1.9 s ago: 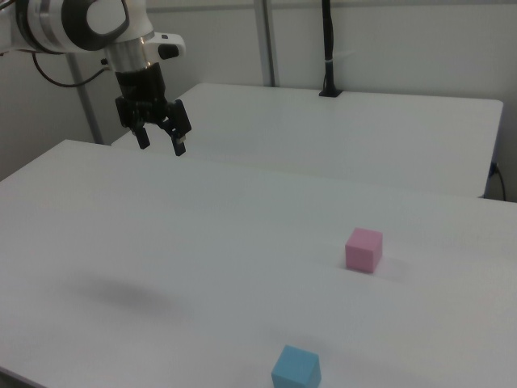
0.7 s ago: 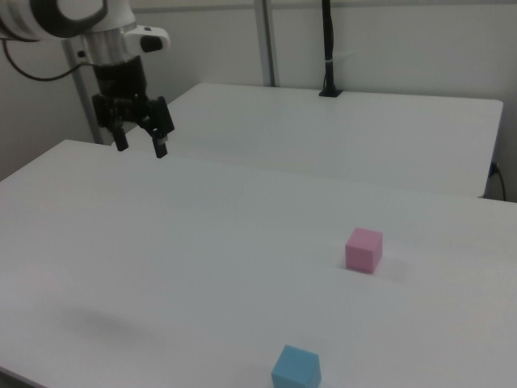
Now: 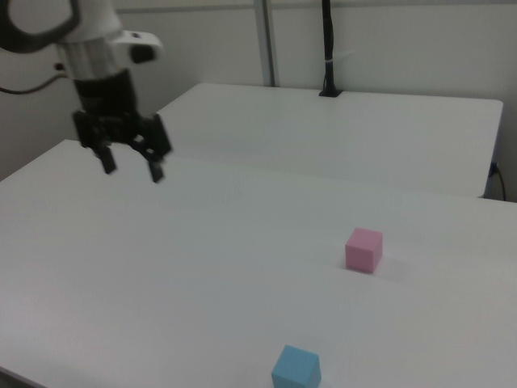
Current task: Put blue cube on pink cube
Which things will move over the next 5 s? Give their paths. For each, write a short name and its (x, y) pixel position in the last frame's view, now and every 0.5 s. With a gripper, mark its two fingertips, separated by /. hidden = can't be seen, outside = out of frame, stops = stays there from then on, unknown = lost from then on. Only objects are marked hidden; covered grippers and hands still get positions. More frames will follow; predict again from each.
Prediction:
blue cube: (296, 373) (296, 373) (296, 373) (296, 373) (296, 373) (295, 374) (294, 362) (287, 298) (291, 251) (300, 213) (314, 205)
gripper: (157, 179)/(114, 171) (251, 235)/(203, 223) (283, 266)/(233, 253) (308, 329)/(260, 314) (316, 371)/(270, 356) (315, 386)/(272, 371) outside/(284, 380) (313, 332)/(281, 322) (289, 238)/(256, 234) (311, 213)/(279, 211) (336, 210)/(306, 209)

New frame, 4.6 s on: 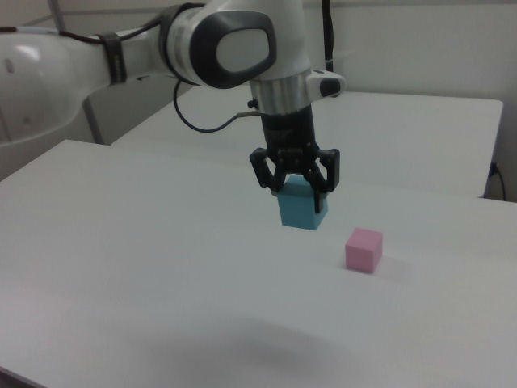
blue cube: (303, 202) (319, 206) (335, 210) (350, 214) (352, 219) (355, 224) (358, 226) (361, 228) stops
gripper: (319, 211)/(287, 209) (343, 210)/(313, 210) (356, 210)/(329, 209) (364, 222)/(338, 221) (367, 229)/(341, 227) (369, 230)/(344, 228) (372, 229)/(348, 227) (375, 231)/(348, 229) (379, 231)/(345, 228) (378, 211)/(341, 208) (348, 181)/(310, 177)

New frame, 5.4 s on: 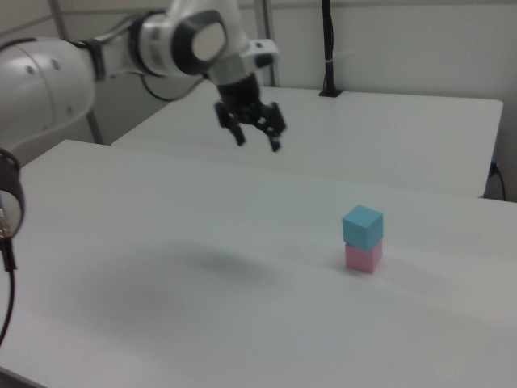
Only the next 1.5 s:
gripper: (278, 151)/(246, 146) (196, 142)/(164, 140) (187, 144)/(154, 139) (167, 142)/(136, 138)

